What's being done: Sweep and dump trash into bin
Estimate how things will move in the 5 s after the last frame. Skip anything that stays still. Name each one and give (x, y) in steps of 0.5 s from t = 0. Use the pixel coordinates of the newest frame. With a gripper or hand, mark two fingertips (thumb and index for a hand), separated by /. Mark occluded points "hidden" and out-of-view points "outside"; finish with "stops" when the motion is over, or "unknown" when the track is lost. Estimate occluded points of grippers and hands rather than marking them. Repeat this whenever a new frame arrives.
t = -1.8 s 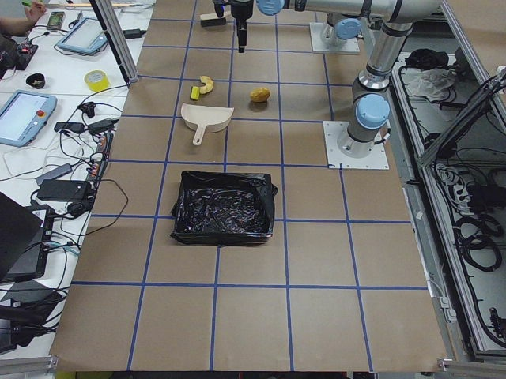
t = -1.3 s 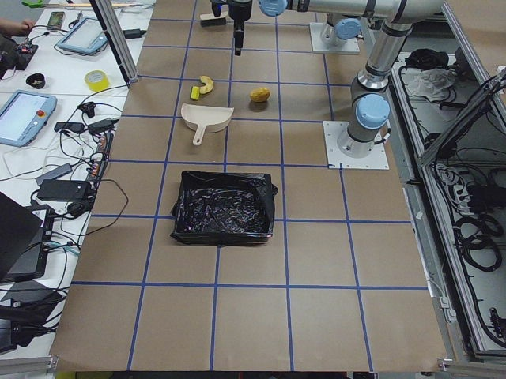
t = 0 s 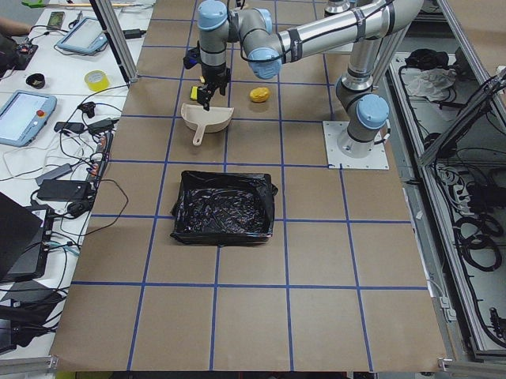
beige dustpan: (206, 120) (206, 120) (206, 120) (206, 120) (206, 120) (205, 120) (203, 119) (203, 117) (203, 116) (210, 117) (225, 119)
hand brush with black bristles: hidden hidden (221, 17) (219, 19) (217, 24) (216, 37) (215, 51) (214, 63) (214, 76) (215, 75) (234, 66)
robot's left gripper: (203, 114)/(219, 101) (189, 123)/(212, 119) (182, 132)/(205, 132) (185, 135)/(207, 136) (189, 136)/(209, 137) (195, 138)/(205, 138) (197, 138)/(204, 138) (197, 136)/(205, 136) (197, 135)/(205, 135) (202, 135)/(209, 135) (218, 140)/(226, 140)
robot's right gripper: (239, 10)/(235, 2) (243, 14)/(239, 7) (243, 13)/(241, 10) (242, 11)/(241, 9) (241, 25)/(240, 22) (240, 43)/(239, 40) (243, 63)/(243, 59) (241, 85)/(242, 81) (239, 103)/(239, 99) (241, 88)/(242, 84) (262, 64)/(262, 60)

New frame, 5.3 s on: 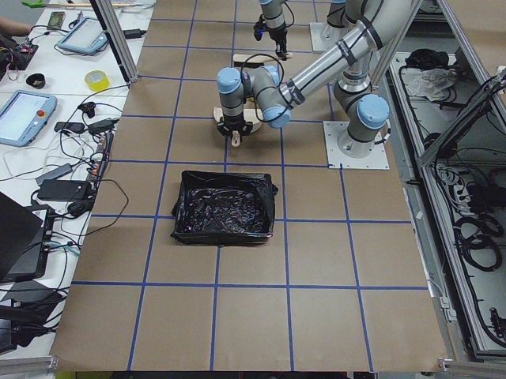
beige dustpan: (237, 121) (243, 120) (248, 120) (248, 121) (247, 123) (245, 124) (242, 128) (240, 146) (238, 164) (242, 186) (249, 210)
hand brush with black bristles: (258, 59) (266, 69) (274, 78) (269, 81) (260, 82) (251, 76) (238, 51) (229, 35) (219, 18) (216, 12) (217, 13)
yellow-green sponge: hidden hidden (236, 118) (236, 119) (235, 120) (234, 122) (232, 128) (231, 151) (230, 175) (234, 196) (241, 216)
curved croissant piece: hidden hidden hidden hidden hidden hidden (237, 125) (236, 146) (235, 168) (240, 189) (249, 211)
orange-yellow potato-shaped lump: hidden hidden (260, 98) (258, 103) (256, 109) (255, 114) hidden hidden (239, 157) (244, 171) (252, 194)
robot's left gripper: (233, 141)/(240, 140) (246, 137)/(254, 137) (247, 137)/(254, 137) (246, 137)/(254, 137) (245, 138)/(253, 138) (245, 143)/(252, 143) (244, 149)/(251, 147) (241, 154)/(249, 151) (255, 185)/(263, 179) (278, 220)/(286, 213) (278, 233)/(287, 226)
robot's right gripper: (284, 61)/(284, 57) (311, 72)/(312, 68) (310, 86)/(310, 82) (292, 97)/(292, 93) (286, 97)/(287, 93) (283, 82)/(283, 78) (264, 51)/(264, 47) (243, 24)/(243, 20) (238, 12)/(238, 10) stops

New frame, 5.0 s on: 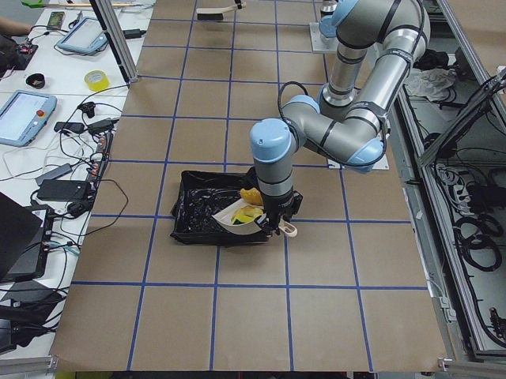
beige dustpan: (250, 212) (248, 217) (247, 212) (245, 208) (236, 184) (224, 148) (213, 116) (208, 114) (203, 113) (201, 117) (200, 117)
yellow-green sponge: (242, 218) (232, 219) hidden (229, 227) stops
curved croissant piece: (250, 212) (240, 214) hidden (248, 223) stops
orange-yellow potato-shaped lump: (252, 196) (241, 193) stops
robot's left gripper: (278, 233)/(286, 226) (264, 234)/(274, 229) (250, 217)/(262, 213) (247, 211)/(258, 208) (229, 195)/(241, 194) (206, 154)/(216, 155) (192, 128)/(201, 130) (187, 128)/(195, 129) (189, 132)/(196, 133) stops
robot's right gripper: (240, 11)/(240, 9) (240, 12)/(240, 10) (239, 13)/(239, 10) (238, 12)/(238, 3) outside outside stops

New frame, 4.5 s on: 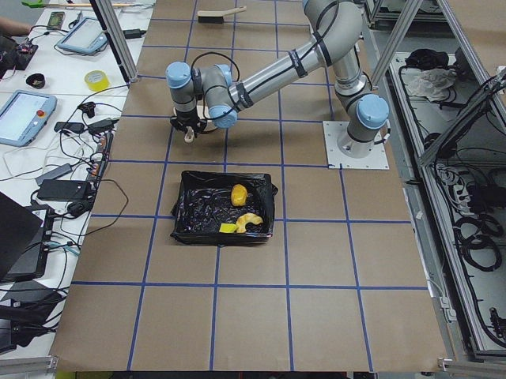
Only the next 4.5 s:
person's hand: (26, 26)/(31, 28) (26, 26)/(31, 28) (30, 21)/(37, 24) (38, 12)/(48, 16) (44, 3)/(58, 8) (45, 3)/(58, 7) (44, 5)/(53, 7) (46, 9)/(56, 7) (49, 12)/(60, 6) (50, 12)/(61, 6)
robot's left gripper: (189, 136)/(197, 136) (189, 134)/(197, 134) (191, 133)/(198, 133) (187, 130)/(204, 130) (185, 113)/(207, 112) (200, 97)/(222, 90) (216, 87)/(233, 75) (229, 77)/(237, 61) (239, 66)/(244, 52) (240, 61)/(244, 47)

